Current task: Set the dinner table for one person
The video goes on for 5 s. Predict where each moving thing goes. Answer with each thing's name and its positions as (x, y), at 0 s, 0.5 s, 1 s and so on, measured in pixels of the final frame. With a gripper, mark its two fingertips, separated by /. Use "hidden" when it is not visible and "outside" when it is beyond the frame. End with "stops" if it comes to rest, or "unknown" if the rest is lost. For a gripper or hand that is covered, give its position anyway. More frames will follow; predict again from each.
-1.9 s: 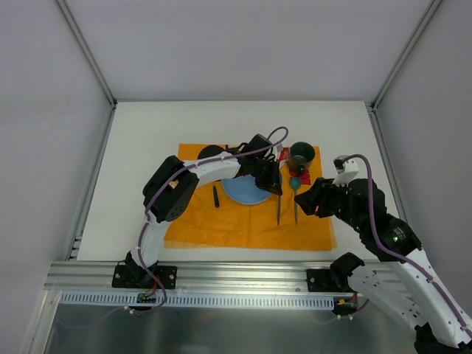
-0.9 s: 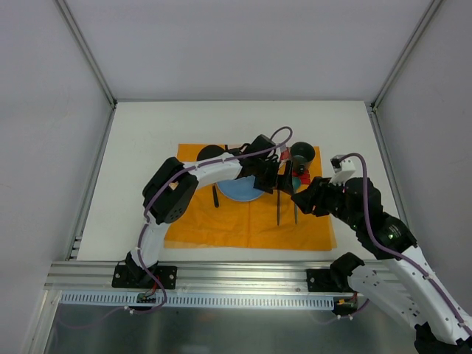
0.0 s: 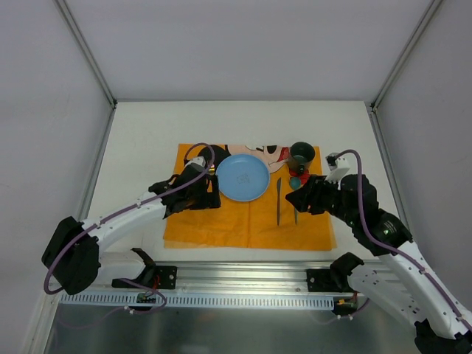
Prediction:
gold fork with dark handle: (215, 184) (215, 184) (215, 184) (215, 184) (215, 184) (214, 184) (212, 184) (206, 186) (203, 188) (200, 188) (199, 188)
robot's left gripper: (197, 203)/(220, 202) (197, 201)/(219, 199) (202, 195)/(221, 193) (204, 197)/(218, 196) (206, 197)/(216, 196) (209, 198)/(219, 197) (212, 197)/(215, 197) (205, 199)/(209, 199) (194, 204)/(209, 204) (190, 204)/(205, 203) (188, 205)/(202, 204)

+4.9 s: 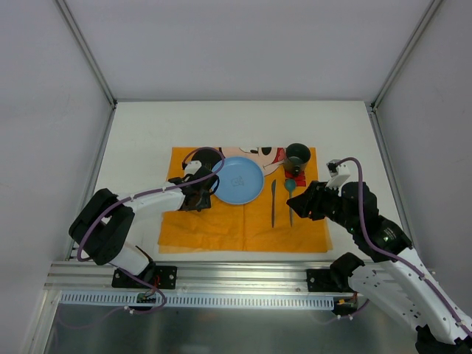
gold fork with dark handle: (198, 188) (200, 188) (201, 187) (200, 188) (194, 191) (191, 194) hidden (190, 195) stops
robot's left gripper: (188, 205)/(202, 204) (192, 205)/(200, 204) (199, 204)/(203, 204) (199, 204)/(203, 203) (193, 207)/(196, 207) (190, 210)/(193, 210) (178, 216)/(200, 212) (177, 193)/(203, 188) (161, 215)/(183, 210) (172, 213)/(176, 213) (148, 206)/(169, 209)
robot's right gripper: (288, 201)/(297, 200) (287, 202)/(297, 201) (287, 202)/(296, 201) (287, 203)/(296, 202) (286, 203)/(295, 202) (286, 203)/(295, 202) (285, 204)/(294, 204) (282, 206)/(297, 205) (289, 216)/(307, 213) (307, 221)/(322, 219) (307, 213)/(332, 212)

